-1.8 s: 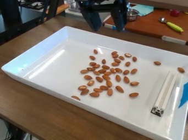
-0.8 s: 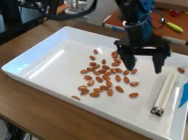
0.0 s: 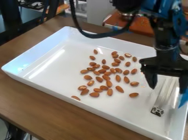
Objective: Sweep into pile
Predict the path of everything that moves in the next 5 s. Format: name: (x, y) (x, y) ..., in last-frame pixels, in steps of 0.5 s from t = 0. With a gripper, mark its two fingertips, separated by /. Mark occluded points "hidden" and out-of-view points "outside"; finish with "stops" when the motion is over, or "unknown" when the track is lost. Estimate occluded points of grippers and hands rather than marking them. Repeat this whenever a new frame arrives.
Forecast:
silver aluminium bar: (165, 92) (164, 92) (156, 91) (133, 81) (128, 65) (134, 54) (154, 65) (171, 75) (176, 76) (176, 77) (172, 78)
robot gripper: (153, 89)/(183, 94) (158, 91)/(181, 96) (151, 90)/(166, 93) (129, 78)/(140, 81) (122, 65)/(132, 65) (127, 56)/(136, 55) (148, 66)/(159, 64) (166, 73)/(178, 72) (171, 75)/(183, 75) (171, 76)/(183, 76) (168, 76)/(179, 76)

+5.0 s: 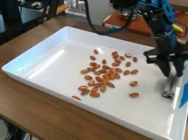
silver aluminium bar: (172, 78) (150, 61) (150, 50) (166, 61) (168, 73) (167, 75) (169, 77) (164, 76) (153, 72) (128, 65) (106, 60)
brown almonds: (109, 74) (109, 73) (109, 73) (109, 73) (109, 73) (109, 73) (109, 73) (109, 73) (108, 73) (103, 72) (92, 70)
robot gripper: (168, 76)/(179, 76) (144, 59)/(155, 58) (144, 49)/(155, 47) (161, 60)/(173, 59) (163, 72)/(175, 71) (162, 74)/(174, 74) (164, 77)/(176, 76) (159, 75)/(171, 75) (148, 72)/(159, 71) (123, 64)/(133, 63) (101, 58)/(110, 58)

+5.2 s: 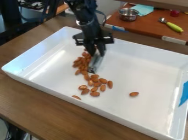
silver aluminium bar: (98, 58) (76, 53) (80, 56) (124, 60) (160, 85) (140, 90) (115, 88) (91, 82) (68, 75) (52, 64) (77, 48)
brown almonds: (88, 70) (73, 65) (70, 65) (70, 65) (70, 65) (70, 65) (69, 65) (62, 63) (56, 62) (52, 61) (51, 61)
robot gripper: (93, 56)/(102, 56) (72, 50)/(81, 51) (75, 51)/(83, 52) (119, 57)/(129, 57) (155, 82)/(168, 82) (135, 88)/(148, 87) (110, 87)/(122, 86) (87, 78)/(97, 78) (63, 69)/(73, 70) (48, 59)/(57, 61) (70, 44)/(80, 45)

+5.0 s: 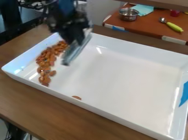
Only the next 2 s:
silver aluminium bar: (77, 48) (87, 72) (85, 84) (65, 78) (51, 70)
brown almonds: (51, 61) (51, 61) (50, 61) (48, 63) (48, 63)
robot gripper: (70, 44)/(80, 45) (80, 68)/(90, 69) (78, 80)/(89, 82) (59, 73)/(69, 76) (46, 64)/(56, 67)

